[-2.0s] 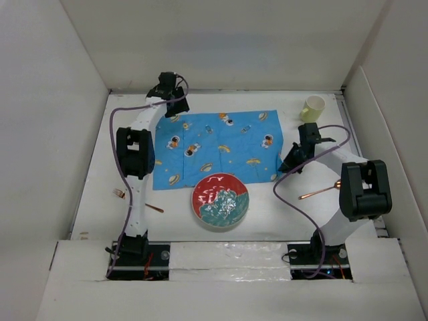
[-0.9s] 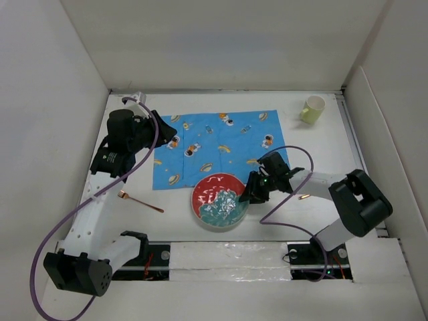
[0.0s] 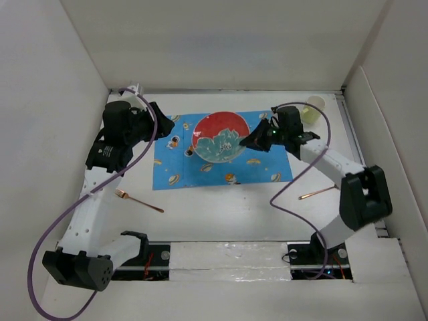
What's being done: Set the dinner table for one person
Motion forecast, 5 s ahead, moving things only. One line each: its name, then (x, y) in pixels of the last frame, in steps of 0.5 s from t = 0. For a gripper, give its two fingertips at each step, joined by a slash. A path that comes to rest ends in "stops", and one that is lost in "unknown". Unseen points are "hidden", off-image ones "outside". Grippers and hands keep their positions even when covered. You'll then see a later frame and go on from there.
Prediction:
pale yellow mug: (312, 109) (312, 109) (312, 109) (312, 109) (312, 109) (309, 110) (293, 111) (275, 113) (270, 113) stops
robot's left gripper: (161, 125)/(173, 123) (164, 129)/(175, 127) (164, 131)/(175, 129) (163, 133)/(170, 132) (160, 135)/(171, 134) (159, 135)/(170, 133) (161, 135)/(172, 134) (161, 135)/(172, 134) (163, 135)/(173, 134) (174, 143)/(176, 142) (175, 157)/(183, 156)
robot's right gripper: (239, 144)/(239, 144) (234, 144)/(235, 144) (238, 146)/(245, 153) (318, 102)/(319, 104) (320, 108)/(326, 115) (322, 113)/(322, 113) (293, 102)/(293, 102) (281, 109)/(281, 109) (276, 100)/(285, 104) (326, 160)/(326, 160) (323, 185)/(328, 192)

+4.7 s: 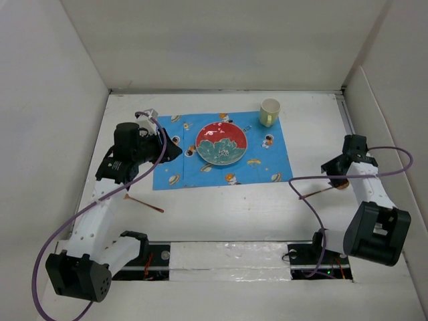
copper spoon: (324, 189) (320, 184) (317, 178) (274, 149) (254, 150) stops
robot's left gripper: (173, 151)/(181, 150) (175, 157)/(183, 156) (173, 156)/(181, 155) (170, 157)/(178, 156) (169, 157)/(172, 156) (165, 158)/(169, 156) (167, 143)/(169, 142) (127, 118)/(137, 114) (118, 133)/(129, 129) (119, 135)/(131, 131) (138, 159)/(148, 154)
robot's right gripper: (325, 173)/(330, 182) (324, 187)/(327, 191) (322, 179)/(322, 179) (266, 144)/(266, 144) (251, 148)/(251, 148) (255, 149)/(256, 149) (250, 143)/(250, 143) (161, 202)/(169, 196) (136, 209)/(143, 201) (140, 202)/(140, 202) (169, 149)/(169, 149)

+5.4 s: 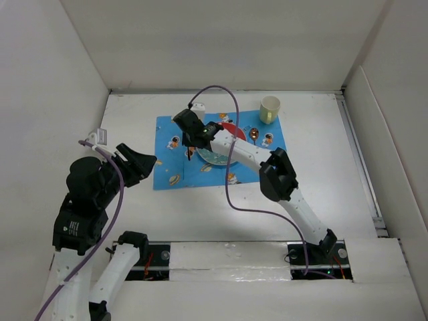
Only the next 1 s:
copper fork: (188, 138) (188, 146) (189, 152)
robot's right gripper: (188, 140)/(188, 140) (189, 151)/(189, 151) (186, 154)/(192, 155)

